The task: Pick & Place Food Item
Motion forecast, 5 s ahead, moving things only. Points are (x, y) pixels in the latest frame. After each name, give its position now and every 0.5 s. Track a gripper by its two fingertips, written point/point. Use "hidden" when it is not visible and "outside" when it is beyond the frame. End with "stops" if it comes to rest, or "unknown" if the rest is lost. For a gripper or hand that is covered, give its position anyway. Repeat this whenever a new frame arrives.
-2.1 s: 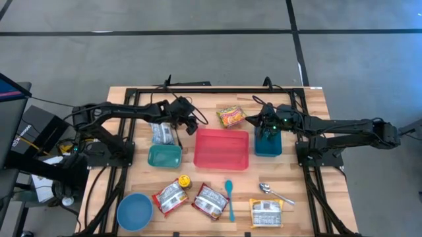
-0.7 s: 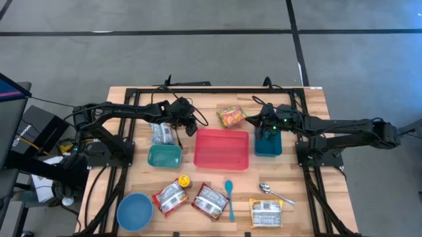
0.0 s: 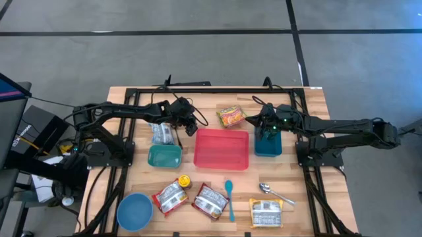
spice jar with black lid: hidden hidden hidden (196, 118) (205, 121) (217, 122) (224, 121) (226, 122) (228, 124) (230, 126) (231, 128)
robot's left gripper: (192, 118)/(196, 124) (192, 118)/(196, 124) (191, 118)/(195, 123) (190, 111)/(194, 116) (202, 115)/(206, 121) (215, 115)/(219, 121) (222, 114)/(226, 119) (225, 115)/(229, 120) (225, 115)/(230, 120) (228, 118)/(231, 124) (227, 120)/(231, 125)
robot's right gripper: (245, 119)/(245, 119) (245, 119)/(245, 119) (245, 119)/(245, 119) (245, 118)/(245, 118) (242, 119)/(242, 119) (236, 123)/(236, 123) (236, 123)/(236, 123) (236, 124)/(236, 124) (234, 128)/(238, 119) (225, 131)/(229, 119) (223, 131)/(228, 119)

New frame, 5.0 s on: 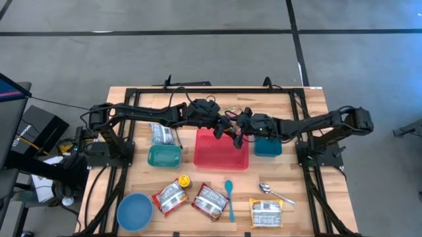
spice jar with black lid: (231, 128) (232, 128) (232, 128) (232, 128) (234, 126) (242, 123) (256, 125) (263, 129) stops
robot's right gripper: (223, 131)/(228, 119) (224, 130)/(227, 120) (224, 128)/(227, 122) (225, 128)/(227, 123) (227, 129)/(229, 124) (242, 128)/(245, 123) (254, 130)/(258, 126) (258, 132)/(262, 128) stops

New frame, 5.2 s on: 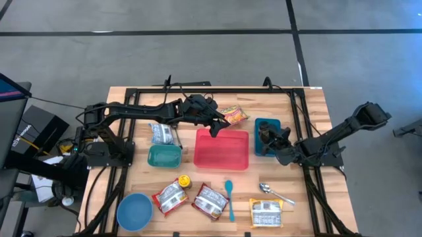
robot's left gripper: (225, 117)/(229, 125) (225, 118)/(229, 126) (225, 117)/(229, 125) (225, 117)/(229, 125) (225, 117)/(229, 125) (225, 117)/(229, 125) (224, 118)/(228, 126) (216, 129)/(219, 137) (197, 137)/(199, 147) (194, 158)/(193, 171) (189, 172)/(186, 186)
robot's right gripper: (259, 132)/(263, 129) (261, 136)/(265, 133) (261, 137)/(265, 134) (260, 135)/(266, 132) (259, 134)/(266, 131) (259, 134)/(266, 131) (254, 135)/(260, 131) (251, 137)/(256, 133) (248, 139)/(251, 136) stops

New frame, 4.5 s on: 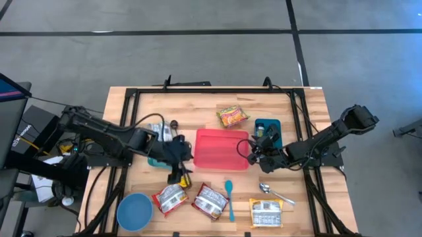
robot's left gripper: (194, 158)/(193, 171) (189, 172)/(186, 186) (186, 172)/(184, 185) (187, 173)/(186, 186) (188, 169)/(187, 185) (188, 172)/(187, 187) (188, 173)/(187, 188) (188, 176)/(186, 190) stops

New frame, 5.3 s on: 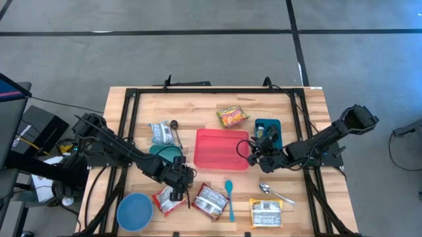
spice jar with yellow lid: hidden hidden hidden (187, 182) (192, 167) (199, 149) (204, 142) (209, 143) (213, 142) (217, 142) (220, 141)
robot's left gripper: (189, 177)/(188, 187) (189, 177)/(188, 187) (189, 177)/(188, 187) (189, 176)/(188, 186) (193, 163)/(192, 174) (202, 142)/(203, 153) (206, 135)/(208, 145) (210, 137)/(212, 147) (214, 136)/(215, 145) (218, 136)/(220, 145) (221, 137)/(222, 146)
robot's right gripper: (247, 141)/(251, 138) (247, 141)/(251, 138) (247, 141)/(251, 138) (247, 141)/(251, 138) (247, 141)/(250, 138) (246, 141)/(249, 138) (234, 146)/(236, 141) (226, 148)/(227, 143) (225, 149)/(227, 138) stops

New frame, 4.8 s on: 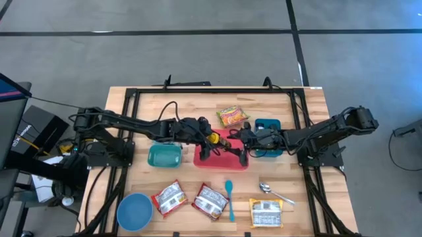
spice jar with yellow lid: (220, 141) (220, 141) (220, 142) (219, 143) (219, 143) (219, 143) (220, 142) (220, 142) (224, 141) (241, 136) (258, 132)
robot's left gripper: (220, 136)/(222, 145) (222, 136)/(223, 145) (220, 138)/(222, 147) (218, 139)/(219, 148) (218, 139)/(220, 148) (218, 138)/(220, 147) (218, 137)/(220, 148) (216, 137)/(218, 148) (212, 136)/(214, 148) stops
robot's right gripper: (225, 149)/(227, 138) (225, 150)/(226, 139) (217, 153)/(218, 142) (215, 152)/(217, 141) (216, 152)/(217, 143) (216, 152)/(217, 144) (217, 152)/(218, 144) (219, 152)/(221, 144) (224, 148)/(227, 140) (242, 142)/(246, 135) (258, 137)/(264, 132)

